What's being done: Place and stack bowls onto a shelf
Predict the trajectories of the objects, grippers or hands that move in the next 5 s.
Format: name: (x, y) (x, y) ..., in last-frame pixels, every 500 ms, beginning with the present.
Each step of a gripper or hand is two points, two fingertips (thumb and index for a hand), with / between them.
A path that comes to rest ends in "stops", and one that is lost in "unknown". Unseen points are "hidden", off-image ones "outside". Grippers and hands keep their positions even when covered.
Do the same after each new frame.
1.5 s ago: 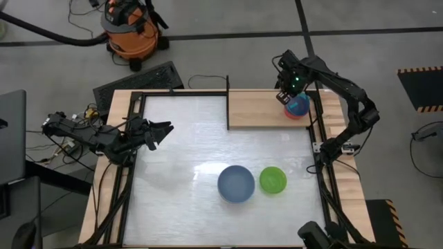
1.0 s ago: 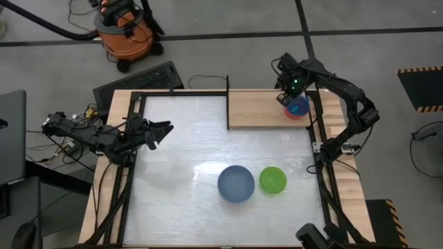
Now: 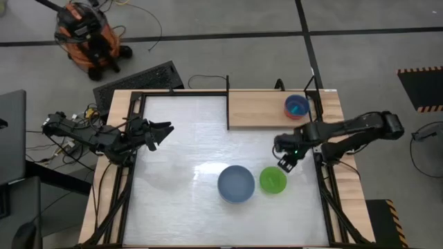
small green bowl: (273, 180) (273, 174) (274, 169) (277, 153) (289, 107) (297, 100) (297, 102) stops
robot's right gripper: (288, 163)/(292, 158) (279, 174)/(283, 169) (278, 173)/(278, 173) (283, 143)/(283, 142) (297, 94)/(297, 94) (305, 91)/(305, 91) (300, 93)/(304, 88) (279, 105)/(282, 102) (254, 138)/(256, 132) (243, 161)/(244, 154) (236, 170)/(237, 163)

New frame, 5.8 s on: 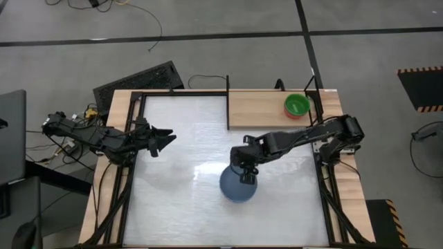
large blue bowl: (238, 183) (236, 133) (255, 100) (251, 104) stops
large pink bowl: hidden (238, 184) (238, 184) (238, 184) (238, 184) (238, 184) (238, 184) (238, 184) (238, 184) (242, 178) (247, 140)
robot's right gripper: (239, 163)/(239, 163) (246, 118)/(246, 118) (268, 90)/(268, 90) (260, 94)/(260, 94) (259, 93)/(263, 90) (253, 108)/(257, 103) (244, 163)/(245, 156) (238, 170)/(238, 163) (238, 171)/(238, 166) (242, 165)/(242, 165) (255, 115)/(256, 114)

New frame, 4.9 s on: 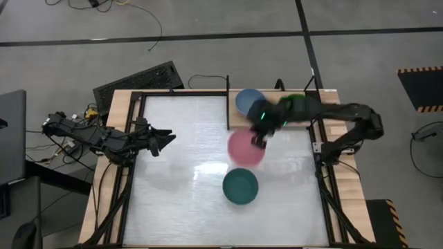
large pink bowl: (246, 147) (250, 110) (252, 95) (252, 97) stops
robot's right gripper: (250, 130)/(250, 130) (266, 85)/(267, 85) (264, 90)/(264, 89) (262, 90)/(265, 89) (263, 78)/(267, 76) (261, 88)/(262, 88) (261, 88)/(261, 88) (247, 115)/(247, 115) (245, 163)/(246, 155) (240, 169)/(241, 161) (241, 173)/(241, 170)

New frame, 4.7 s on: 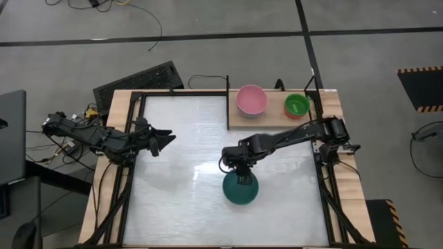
large teal bowl: (240, 186) (243, 188) (244, 188) (244, 184) (244, 166) (248, 98) (254, 95) (254, 99) stops
robot's right gripper: (239, 173)/(240, 165) (242, 172)/(242, 171) (243, 175)/(243, 166) (244, 167)/(244, 167) (246, 149)/(246, 148) (259, 90)/(259, 90) (265, 90)/(266, 89) (266, 93)/(267, 92) (264, 89)/(269, 87) (258, 120)/(262, 117) (247, 162)/(249, 156)

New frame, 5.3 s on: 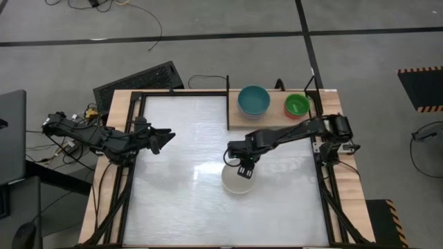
large white bowl: (238, 176) (242, 174) (250, 111) (255, 98) stops
robot's left gripper: (172, 130)/(175, 133) (172, 130)/(175, 133) (171, 128)/(175, 131) (171, 127)/(174, 130) (171, 127)/(174, 130) (171, 127)/(174, 130) (169, 125)/(174, 130) (172, 125)/(172, 134) (175, 143)/(169, 153) (178, 144)/(175, 153) (170, 140)/(167, 149)
robot's right gripper: (246, 164)/(248, 159) (248, 158)/(248, 158) (261, 102)/(261, 102) (267, 90)/(268, 90) (266, 90)/(267, 90) (268, 80)/(272, 79) (297, 83)/(300, 79) (320, 111)/(321, 107) (301, 123)/(300, 119) (292, 129)/(291, 124) (279, 142)/(278, 138)

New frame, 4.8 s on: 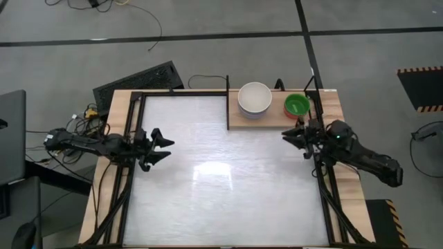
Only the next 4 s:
human hand: outside outside outside outside outside (6, 238)/(26, 234) (12, 232)/(31, 229) (17, 232)/(35, 232) (17, 232)/(35, 232)
robot's right gripper: (283, 137)/(282, 133) (278, 148)/(277, 143) (277, 144)/(277, 139) stops

